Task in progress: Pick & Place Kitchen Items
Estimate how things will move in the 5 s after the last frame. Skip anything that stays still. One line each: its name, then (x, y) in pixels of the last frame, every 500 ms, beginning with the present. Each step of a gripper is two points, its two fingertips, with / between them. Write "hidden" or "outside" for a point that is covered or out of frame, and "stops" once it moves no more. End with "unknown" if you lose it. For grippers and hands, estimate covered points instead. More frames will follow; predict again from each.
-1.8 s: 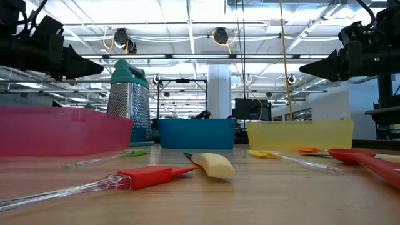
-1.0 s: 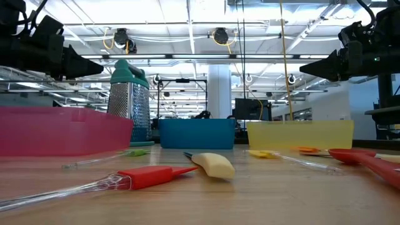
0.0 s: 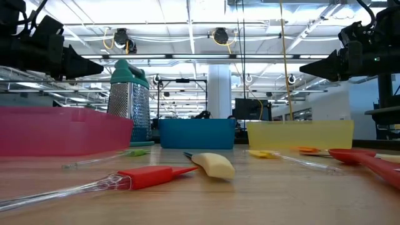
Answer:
robot's left gripper: (102, 71)/(104, 69) (102, 71)/(104, 68) (102, 70)/(104, 68) (102, 70)/(103, 69) (103, 60)/(104, 58) (102, 52)/(104, 48) (101, 50)/(103, 44) (101, 29)/(100, 22) (111, 14)/(112, 7) (139, 7)/outside (146, 7)/outside
robot's right gripper: (305, 75)/(305, 75) (305, 75)/(305, 75) (305, 75)/(305, 75) (305, 75)/(305, 75) (304, 67)/(304, 67) (305, 49)/(305, 49) (303, 55)/(303, 55) (299, 53)/(299, 54) (293, 34)/(291, 39) (279, 26)/(276, 30) (309, 94)/(308, 95)

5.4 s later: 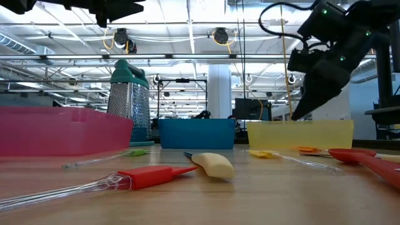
orange spatula with clear handle: (338, 153) (338, 153) (338, 153) (338, 153) (339, 152) (338, 149) (321, 128) (295, 93) (290, 99) (291, 120) hidden
robot's left gripper: (146, 9)/outside (146, 11)/(148, 1) (146, 12)/(147, 3) (146, 12)/(147, 3) (145, 15)/(147, 6) (145, 15)/(147, 6) (145, 16)/(147, 8) (146, 19)/(148, 9) (154, 23)/(157, 12) stops
robot's right gripper: (296, 114)/(296, 115) (297, 118)/(297, 119) (300, 124)/(301, 125) (304, 129)/(308, 132) (301, 147)/(306, 148) (308, 156)/(309, 156) (283, 122)/(283, 123) (263, 70)/(263, 70) (270, 90)/(270, 89) (279, 121)/(279, 121) (276, 122)/(279, 120)

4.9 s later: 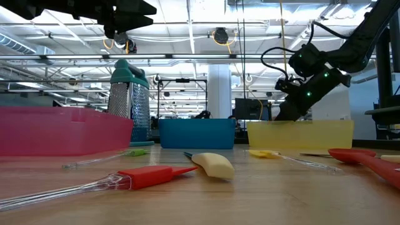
yellow brush with clear handle: (292, 160) (292, 160) (292, 160) (292, 160) (292, 160) (292, 160) (292, 160) (284, 160) (238, 150) (237, 140) (249, 131)
robot's left gripper: (155, 21)/(158, 11) (155, 20)/(158, 13) (155, 19)/(157, 14) (155, 19)/(158, 14) (155, 15)/(158, 9) (157, 13)/(157, 5) (157, 15)/(155, 8) stops
robot's right gripper: (277, 123)/(280, 121) (264, 108)/(267, 107) (257, 96)/(261, 97) (253, 79)/(253, 88) (244, 80)/(244, 92) (245, 90)/(252, 98) (256, 138)/(269, 141) (257, 156)/(270, 158) (284, 167)/(284, 167) (276, 137)/(276, 137) (269, 120)/(269, 120)

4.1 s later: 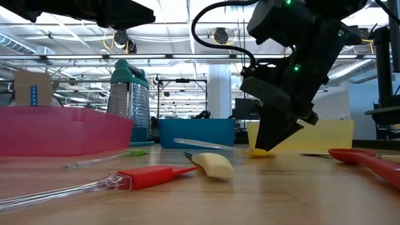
yellow brush with clear handle: (227, 148) (239, 138) (251, 129) (264, 118) (280, 101) (287, 123) (288, 136) (288, 140) (292, 143) (295, 145) (296, 145)
robot's left gripper: (157, 18)/(154, 13) (157, 18)/(154, 13) (157, 17)/(155, 12) (157, 19)/(154, 13) (157, 21)/(154, 13) (156, 25)/(153, 17) (156, 25)/(153, 16) (156, 26)/(153, 17) (156, 27)/(153, 18) (155, 31)/(153, 19) (160, 43)/(159, 27)
robot's right gripper: (285, 167)/(285, 167) (275, 130)/(275, 130) (268, 113)/(268, 113) (287, 85)/(287, 85) (302, 70)/(302, 70) (314, 101)/(314, 101) (316, 124)/(316, 124) (317, 128)/(319, 128) (309, 126)/(315, 124) (281, 101)/(287, 102) (263, 71)/(267, 75)

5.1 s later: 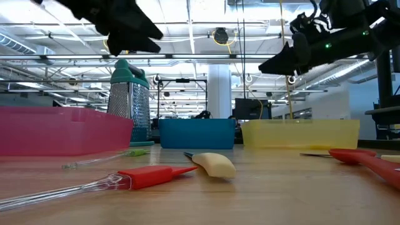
green spatula with clear handle: (108, 159) (108, 159) (108, 159) (108, 159) (108, 159) (116, 158) (129, 158) (142, 157) (149, 153) (154, 147) (164, 137)
pink plastic bin: (64, 132) (64, 132) (63, 132) (58, 131) stops
knife with cream handle: (213, 164) (213, 164) (213, 164) (213, 164) (213, 164) (213, 165) (214, 165) (214, 165) (230, 164) (249, 161) (249, 161)
robot's left gripper: (162, 51)/(164, 37) (158, 98)/(168, 88) (129, 142)/(140, 137) (101, 144)/(110, 143) (127, 141)/(147, 136) (120, 163)/(140, 163) (120, 161)/(123, 161) (124, 124)/(122, 121) (115, 153)/(95, 160) (107, 161)/(103, 162) (127, 147)/(127, 148)
robot's right gripper: (261, 67)/(265, 70) (253, 69)/(256, 69) (248, 65)/(251, 62) (249, 69)/(252, 67) (248, 68)/(250, 67) (248, 70)/(250, 68) (248, 70)/(250, 69) (249, 71)/(250, 70) stops

